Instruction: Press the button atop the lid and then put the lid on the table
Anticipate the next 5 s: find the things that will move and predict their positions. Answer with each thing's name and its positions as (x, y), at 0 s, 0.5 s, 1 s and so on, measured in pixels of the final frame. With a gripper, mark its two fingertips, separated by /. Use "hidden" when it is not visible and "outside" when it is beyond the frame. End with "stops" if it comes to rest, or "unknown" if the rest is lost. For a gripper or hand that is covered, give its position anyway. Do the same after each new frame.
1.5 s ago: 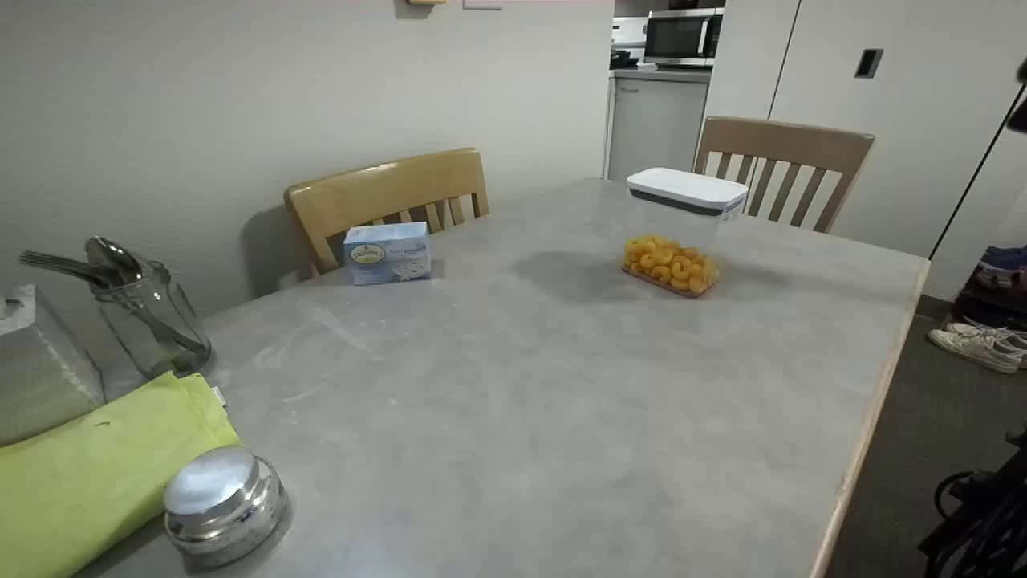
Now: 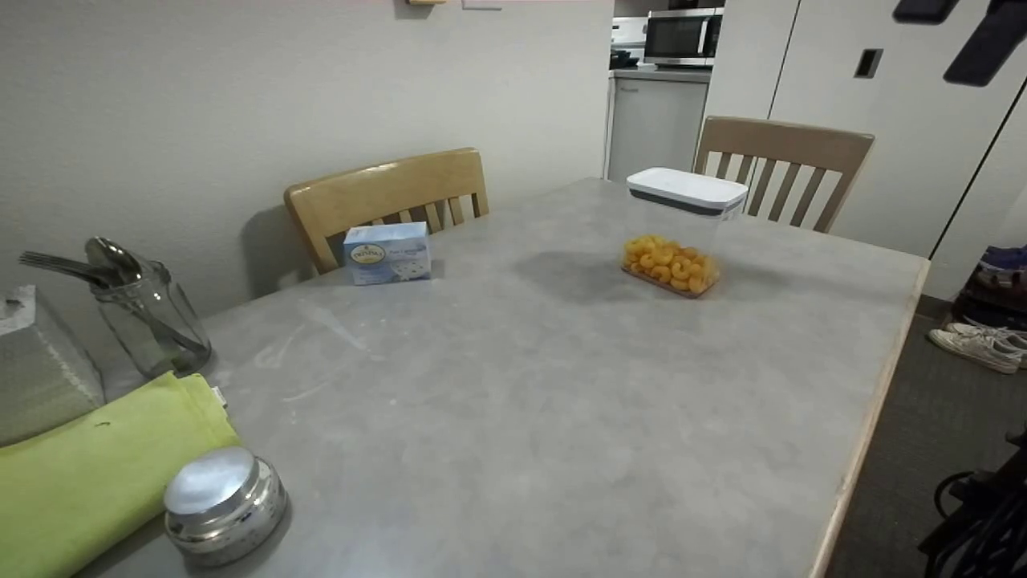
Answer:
gripper: (956, 77)/(916, 22) (950, 84)/(910, 43) (820, 68)/(781, 59) (790, 75)/(750, 69) (780, 86)/(739, 86) (758, 105)/(720, 117) (756, 107)/(727, 118) (742, 119)/(734, 121) (730, 122)/(730, 122) (708, 150)/(708, 150) (687, 166)/(686, 166)

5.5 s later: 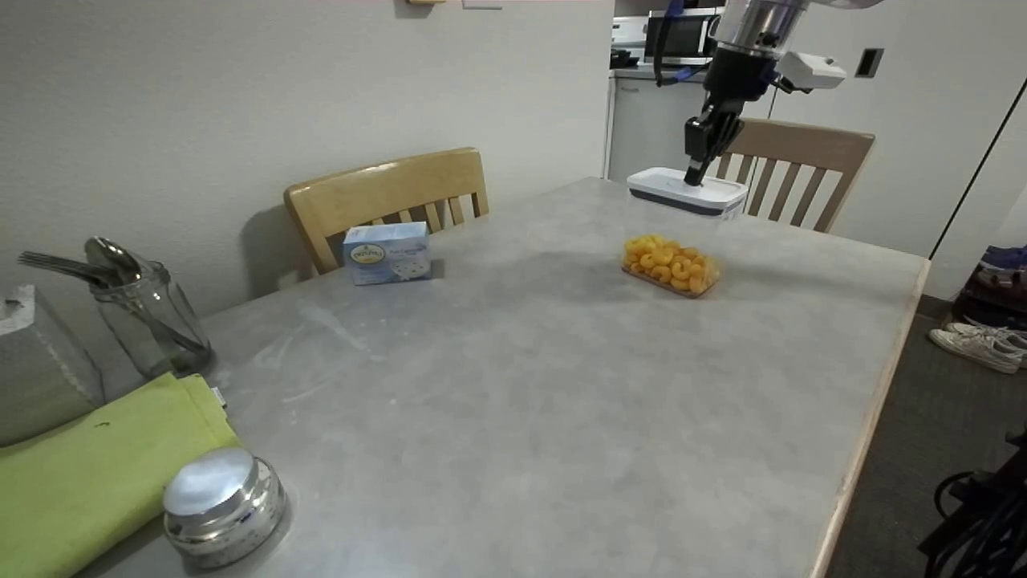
gripper: (693, 183)/(693, 183) (694, 185)/(694, 185) (695, 186)/(695, 186) (696, 177)/(695, 177) (696, 167)/(696, 167) (699, 188)/(699, 188) (691, 187)/(691, 187) (687, 186)/(687, 186) (687, 185)/(687, 185) (679, 155)/(679, 155) (688, 133)/(687, 133)

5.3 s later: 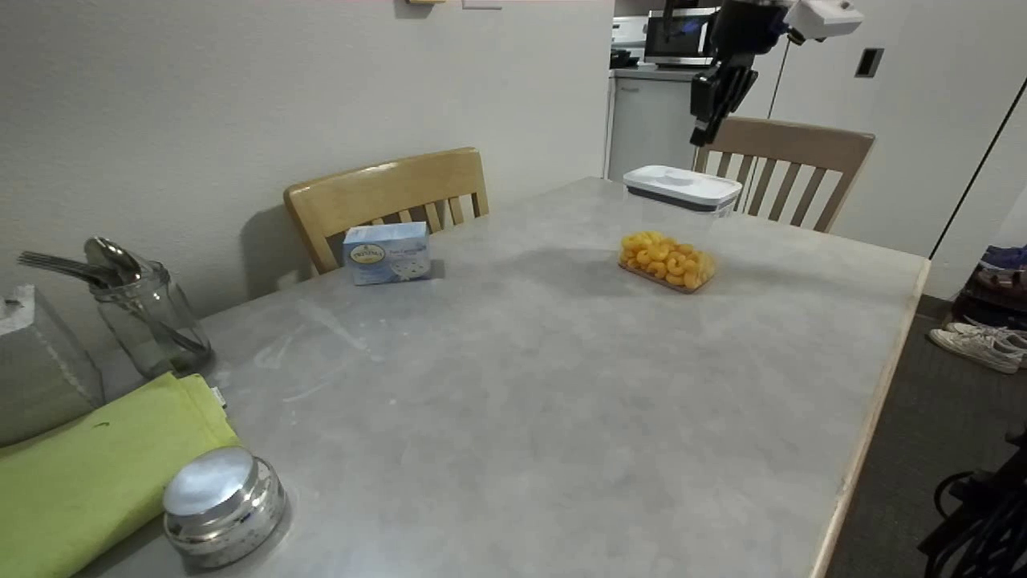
gripper: (705, 141)/(699, 144) (721, 155)/(697, 164) (718, 160)/(689, 172) (700, 167)/(676, 178) (686, 169)/(663, 180) (673, 170)/(661, 176) (682, 167)/(658, 175) (682, 171)/(660, 176) (688, 169)/(661, 175) (691, 170)/(665, 175) (693, 175)/(675, 178)

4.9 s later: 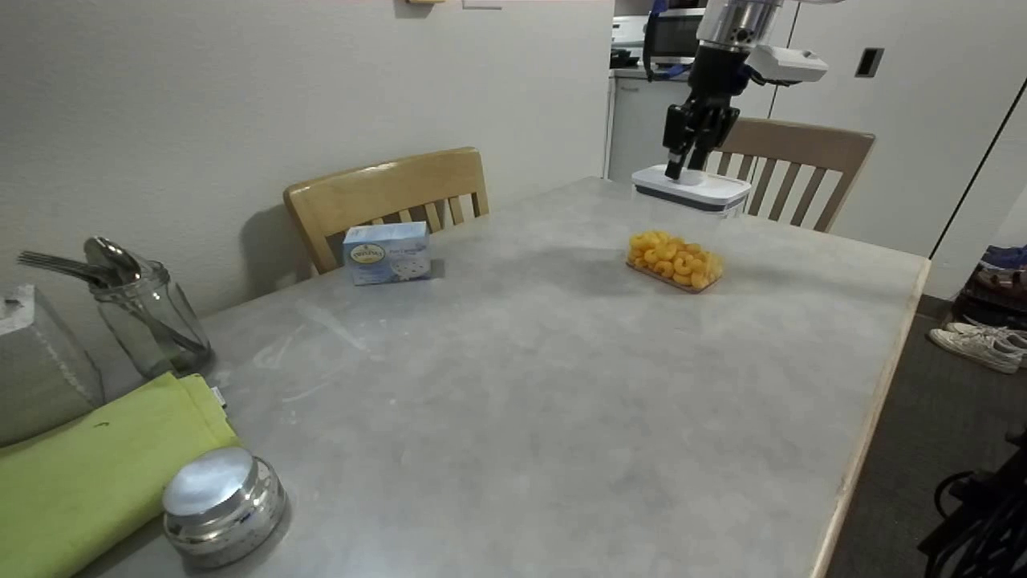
white push-button lid: (692, 188) (695, 183) (693, 147) (675, 123) (653, 141) (644, 181) (640, 227) (637, 271) (640, 297) (643, 306) (647, 318)
gripper: (692, 174)/(674, 178) (697, 175)/(679, 179) (696, 132)/(678, 137) (678, 100)/(659, 104) (652, 120)/(632, 124) (640, 160)/(618, 165) (638, 214)/(615, 222) (637, 249)/(615, 258) (641, 273)/(619, 283) (644, 284)/(622, 295) (643, 253)/(604, 270)

